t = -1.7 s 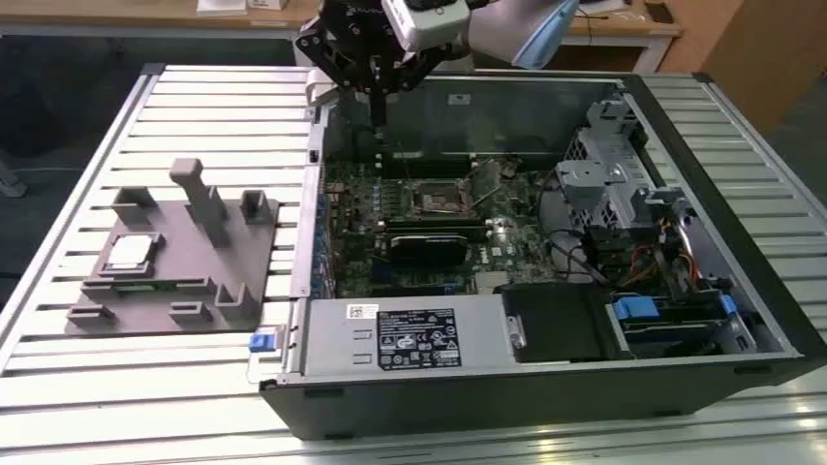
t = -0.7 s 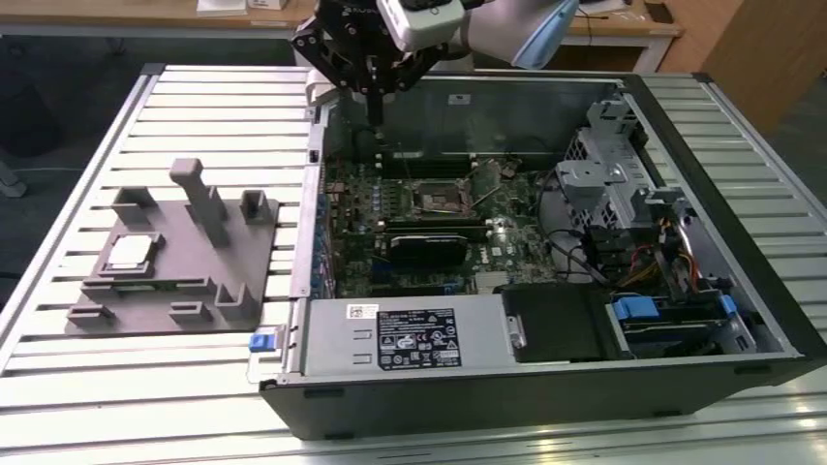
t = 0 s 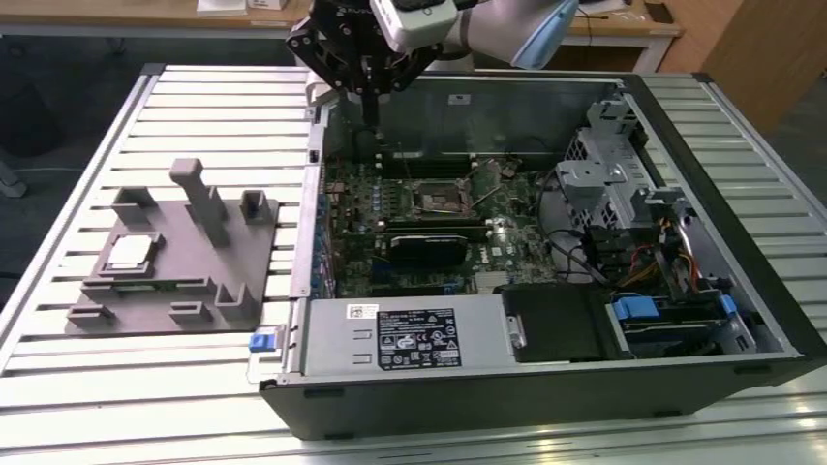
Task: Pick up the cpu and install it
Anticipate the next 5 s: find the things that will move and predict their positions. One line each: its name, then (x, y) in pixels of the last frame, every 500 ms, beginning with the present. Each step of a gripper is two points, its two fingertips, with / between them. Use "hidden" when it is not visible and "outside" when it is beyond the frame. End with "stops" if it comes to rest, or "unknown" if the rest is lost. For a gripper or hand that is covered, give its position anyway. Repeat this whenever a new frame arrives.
gripper: (374, 129)/(374, 129) (372, 130)/(371, 130) (369, 130)/(369, 130) (367, 130)/(366, 130) (366, 130)/(365, 130) (364, 131)/(363, 131) (362, 131)/(361, 131) (360, 131)/(359, 131) (358, 132)/(357, 132) stops

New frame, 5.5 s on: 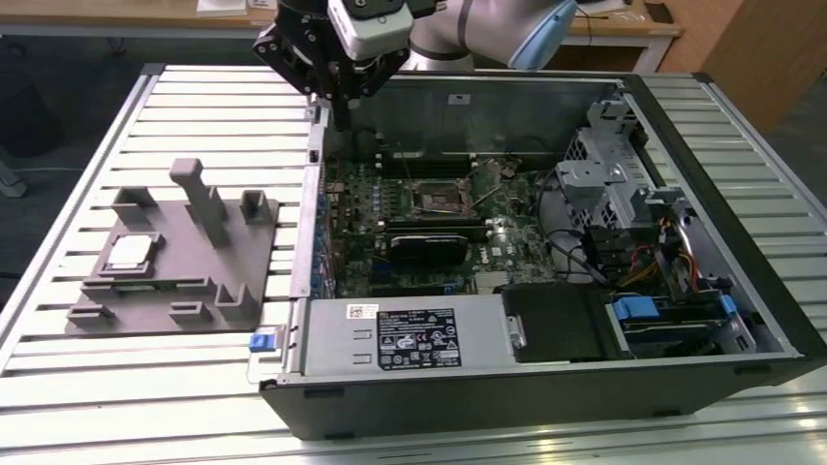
gripper: (348, 134)/(347, 134) (344, 135)/(343, 135) (340, 135)/(340, 135) (337, 136)/(337, 136) (334, 137)/(333, 137) (330, 137)/(330, 137) (326, 138)/(326, 138) (323, 139)/(322, 139) (319, 140)/(319, 140) stops

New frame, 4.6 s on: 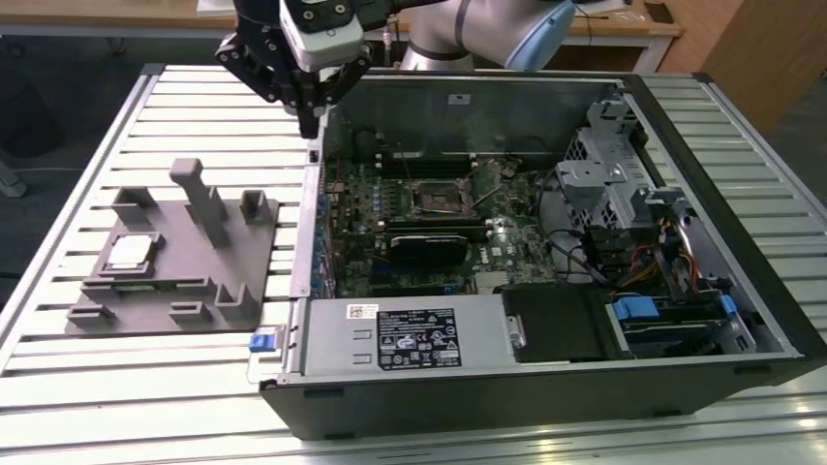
gripper: (316, 140)/(315, 140) (313, 141)/(313, 141) (310, 142)/(310, 142) (307, 142)/(307, 142) (304, 143)/(303, 143) (301, 144)/(300, 144) (298, 144)/(297, 144) (295, 145)/(294, 145) (292, 146)/(291, 146) stops

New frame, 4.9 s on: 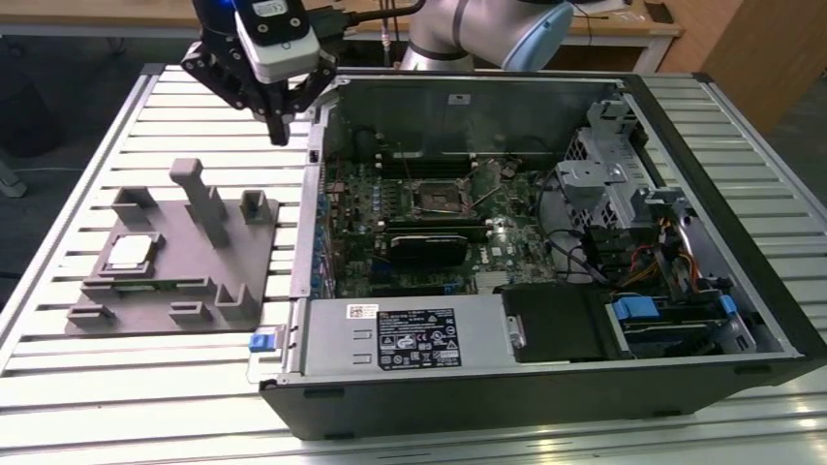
gripper: (286, 147)/(285, 147) (283, 148)/(282, 148) (280, 148)/(279, 148) (275, 149)/(275, 149) (268, 150)/(268, 150) (258, 151)/(258, 151) (248, 152)/(248, 152) (240, 154)/(240, 154) (228, 156)/(227, 156) (219, 156)/(218, 156) (211, 157)/(211, 157)

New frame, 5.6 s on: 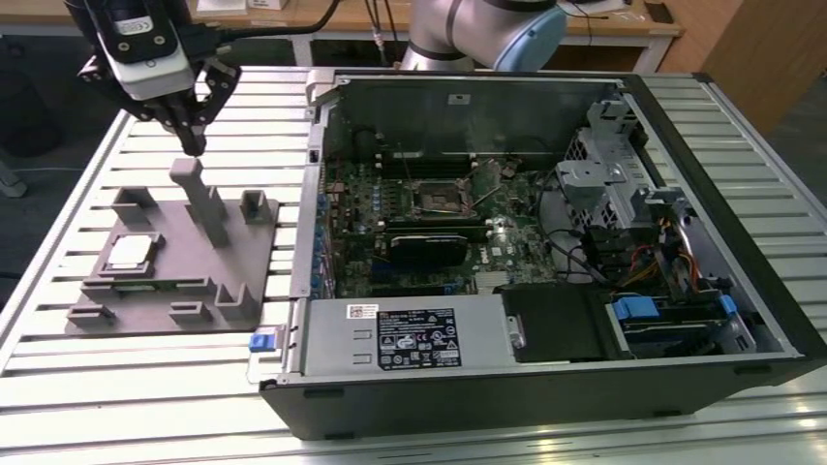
gripper: (203, 157)/(202, 157) (195, 158)/(195, 158) (186, 158)/(186, 158) (177, 159)/(176, 159) (170, 159)/(169, 159) (163, 160)/(162, 160) (157, 161)/(156, 161) (148, 162)/(147, 162) (135, 163)/(135, 163) (126, 164)/(125, 164) (117, 165)/(117, 165)

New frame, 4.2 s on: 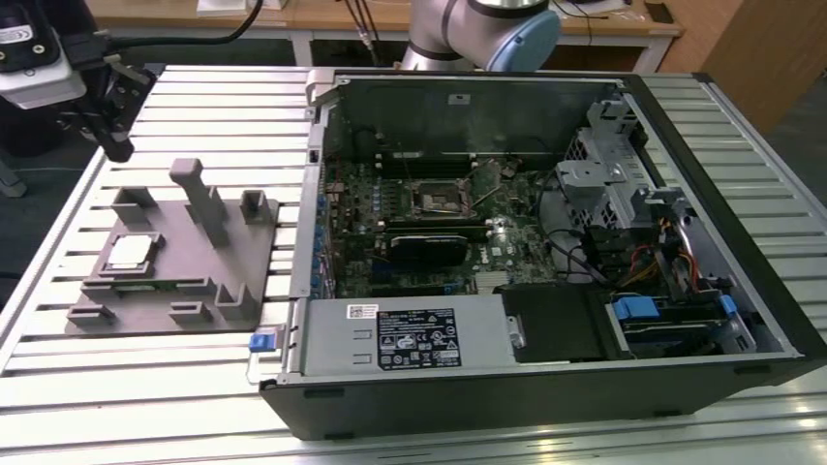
gripper: (131, 163)/(131, 163) (122, 164)/(122, 164) (114, 165)/(114, 165) (107, 166)/(107, 166) (101, 167)/(100, 167) (94, 167)/(94, 167) (89, 168)/(88, 168) (83, 169)/(82, 169) (76, 170)/(75, 170) stops

